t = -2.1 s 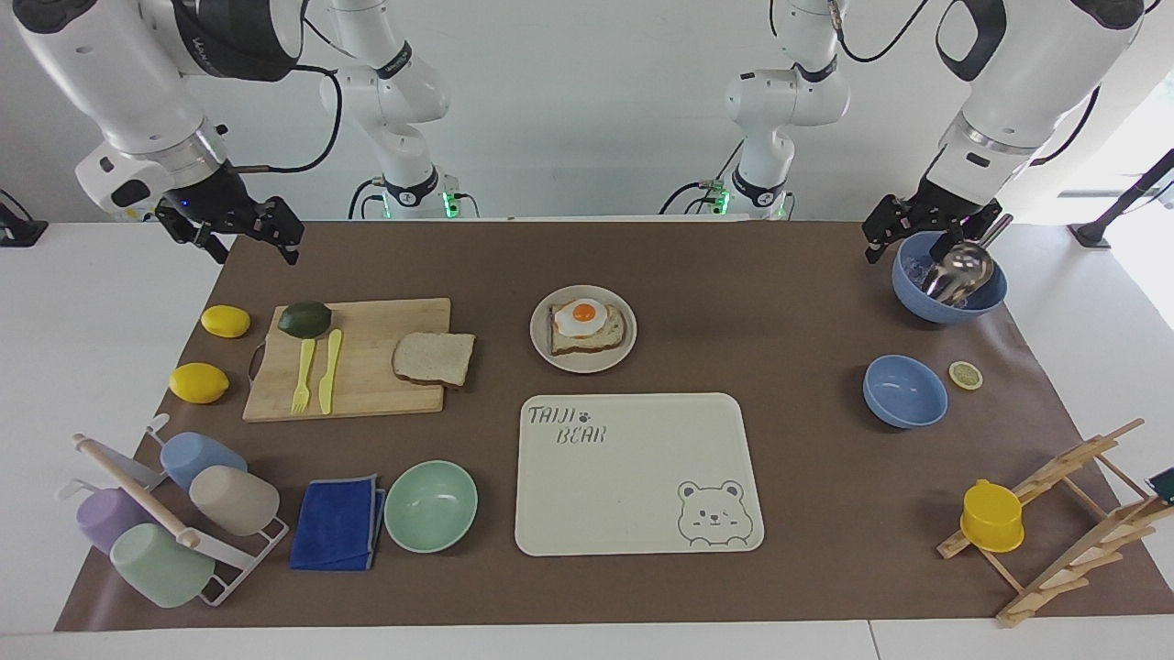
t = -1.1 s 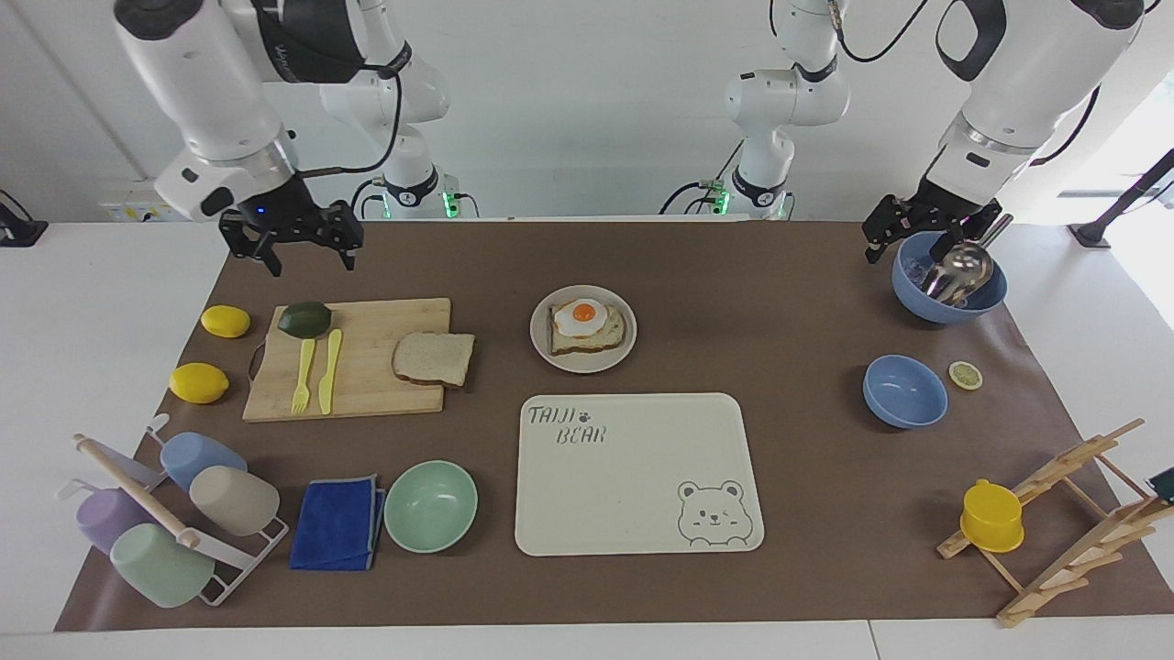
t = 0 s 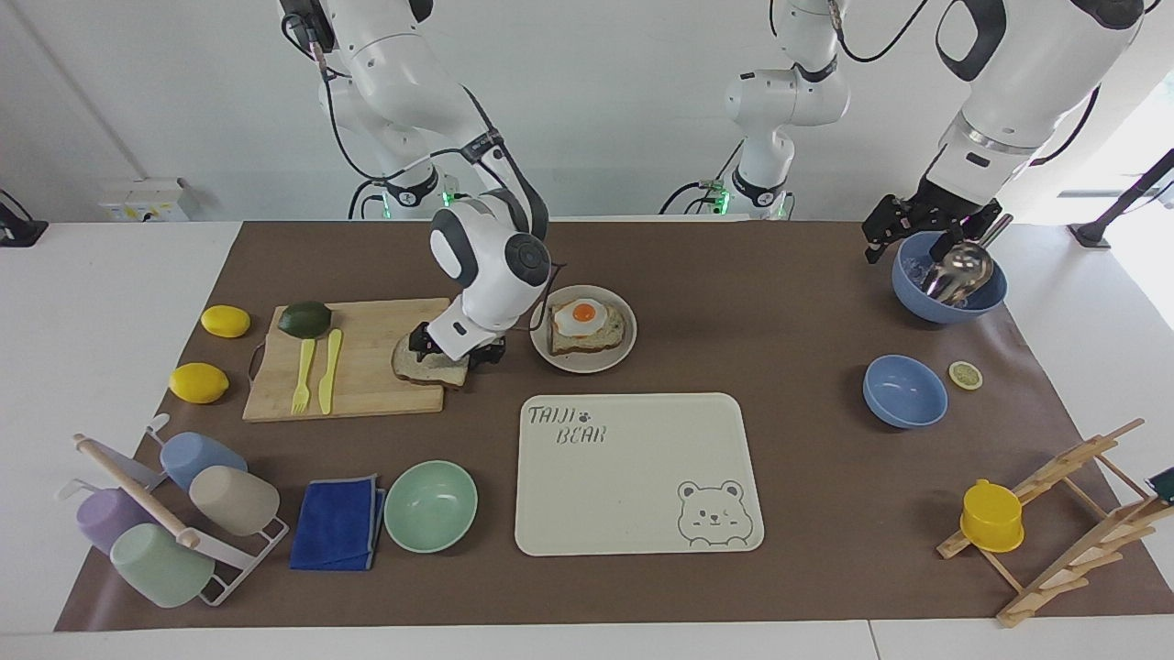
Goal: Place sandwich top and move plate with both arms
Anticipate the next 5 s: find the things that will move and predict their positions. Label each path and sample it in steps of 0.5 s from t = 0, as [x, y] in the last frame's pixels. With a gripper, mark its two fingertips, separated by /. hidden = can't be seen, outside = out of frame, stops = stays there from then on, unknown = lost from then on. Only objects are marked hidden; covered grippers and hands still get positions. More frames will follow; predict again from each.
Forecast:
plain bread slice: [431, 358] [431, 358] [426, 358] [424, 356] [468, 348] [571, 317] stops
robot's left gripper: [875, 257]/[936, 254] [875, 257]/[936, 254] [875, 257]/[936, 254] [874, 258]/[935, 254] [881, 258]/[941, 254] [883, 259]/[943, 254] [881, 260]/[940, 254] [839, 266]/[897, 261] [721, 279]/[771, 279] [644, 292]/[687, 295] [626, 309]/[663, 310]
robot's right gripper: [421, 358]/[469, 365] [424, 362]/[472, 369] [418, 360]/[463, 367] [446, 351]/[460, 353] [530, 327]/[534, 327] [593, 304]/[597, 305] [595, 301]/[616, 303] [496, 322]/[552, 330] [319, 283]/[382, 290] [267, 268]/[331, 271] [253, 267]/[317, 267]

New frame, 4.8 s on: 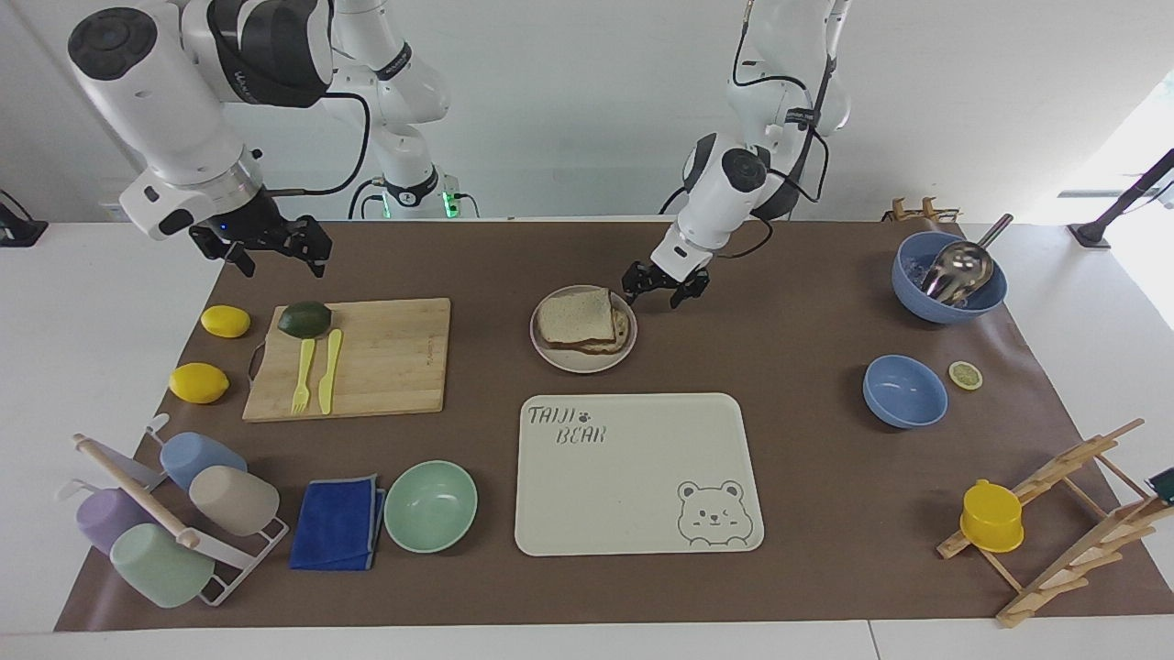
plain bread slice: [576, 317] [576, 317] [576, 317] [575, 314] [581, 313] [616, 332] [645, 383] [660, 451] [659, 472] [648, 464] [648, 464]
round beige plate: [583, 328] [583, 328] [583, 328] [583, 324] [592, 326] [628, 344] [659, 392] [675, 459] [674, 481] [662, 473] [662, 473]
bread slice with fried egg: [585, 326] [585, 326] [585, 326] [585, 323] [594, 324] [632, 343] [662, 391] [677, 455] [677, 475] [664, 467] [664, 467]
robot's left gripper: [630, 304]/[670, 306] [627, 315]/[656, 314] [624, 312]/[643, 312] [629, 312]/[631, 312] [629, 312]/[631, 312] [655, 314]/[657, 314] [727, 375]/[729, 375] [737, 453]/[739, 453] [731, 457]/[732, 456] [719, 451]/[722, 450] [760, 439]/[799, 433]
robot's right gripper: [252, 270]/[316, 271] [238, 264]/[302, 267] [229, 264]/[293, 264] stops

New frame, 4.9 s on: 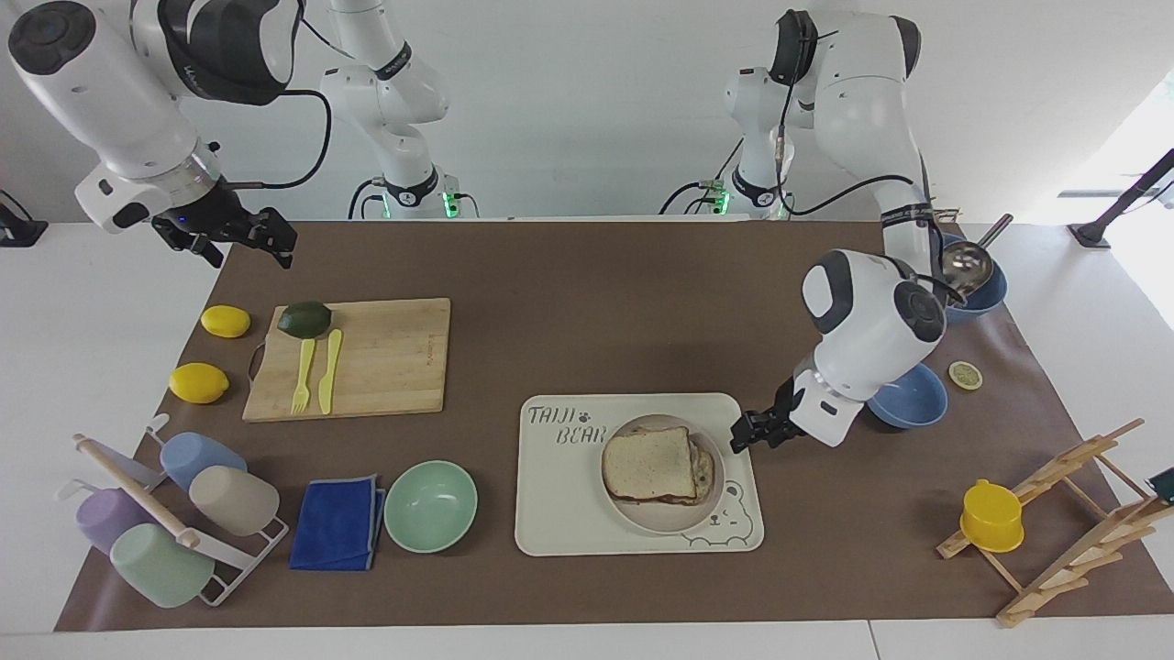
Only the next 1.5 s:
robot's left gripper: [739, 448]/[771, 442] [850, 351]/[904, 343] [883, 239]/[942, 234] [865, 242]/[924, 239]

